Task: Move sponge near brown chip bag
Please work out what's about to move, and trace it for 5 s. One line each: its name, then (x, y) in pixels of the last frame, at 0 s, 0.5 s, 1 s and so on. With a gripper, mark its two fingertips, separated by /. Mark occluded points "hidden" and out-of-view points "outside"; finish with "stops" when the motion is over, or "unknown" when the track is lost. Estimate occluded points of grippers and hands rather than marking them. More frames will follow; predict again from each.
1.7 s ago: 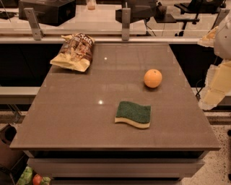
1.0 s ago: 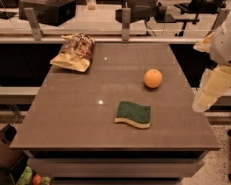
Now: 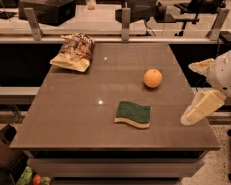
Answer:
green and yellow sponge: (133, 115) (133, 115) (133, 115) (133, 115) (133, 115) (133, 115) (133, 115) (133, 114) (132, 114) (131, 112) (131, 110)
robot gripper: (189, 66)/(184, 122) (179, 72)/(174, 124) (169, 77)/(164, 126) (163, 81)/(160, 129) (155, 84)/(153, 131) (147, 86)/(146, 133) (140, 89)/(139, 137) (134, 96)/(133, 132) (131, 101)/(130, 129) (131, 100)/(130, 125) (130, 98)/(129, 122)

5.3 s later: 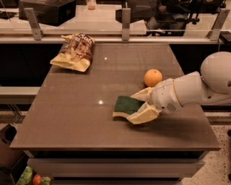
green and yellow sponge: (131, 108) (133, 98) (134, 82) (133, 65) (129, 51) (123, 44) (117, 43) (110, 52) (105, 58) (102, 60) (102, 60)
robot gripper: (130, 97)/(129, 120) (133, 87)/(130, 109) (136, 73)/(132, 94) (136, 57)/(130, 76) (132, 43)/(126, 61) (127, 37)/(121, 53) (121, 37)/(114, 52) (114, 46)/(107, 59) (109, 52)/(102, 64) (107, 55)/(99, 66) (106, 55)/(99, 66)

